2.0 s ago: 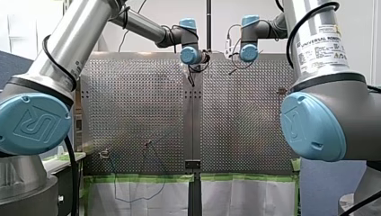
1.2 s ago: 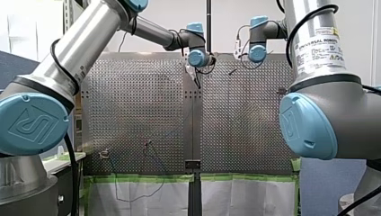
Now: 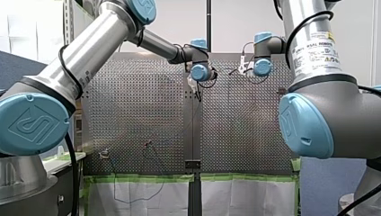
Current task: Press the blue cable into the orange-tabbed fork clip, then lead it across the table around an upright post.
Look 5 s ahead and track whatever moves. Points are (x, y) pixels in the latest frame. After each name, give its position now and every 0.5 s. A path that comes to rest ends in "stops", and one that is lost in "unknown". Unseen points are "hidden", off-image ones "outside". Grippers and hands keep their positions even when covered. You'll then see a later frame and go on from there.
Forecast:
blue cable: (173, 132) (175, 132) (177, 130) (178, 127) (179, 125) (182, 123) (184, 121) (188, 127) (190, 120) (191, 115) (192, 117)
robot's left gripper: (214, 73) (214, 78) (216, 83) (215, 83) (215, 83) (215, 83) (215, 83) (215, 84) (215, 84) stops
robot's right gripper: (259, 69) (258, 87) (257, 95) (259, 108) (259, 121) (261, 137) (267, 145) (270, 155) (273, 167) (278, 175) (277, 175)

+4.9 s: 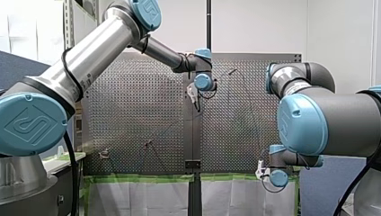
robot's left gripper: (213, 85) (209, 88) (209, 90) (210, 95) (208, 95) (210, 72) (214, 65) (220, 55) (225, 56) (223, 57) (222, 57)

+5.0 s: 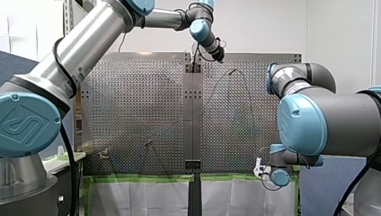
robot's left gripper: (222, 57) (224, 57) (222, 57) (217, 59) (218, 59) (218, 59) (215, 54) (210, 41) (204, 27) (198, 23) (199, 34)

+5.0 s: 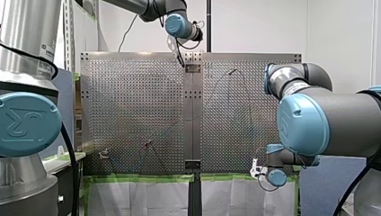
robot's left gripper: (199, 34) (197, 45) (192, 57) (186, 69) (183, 84) (176, 93) (170, 100) (164, 114) (161, 121) stops

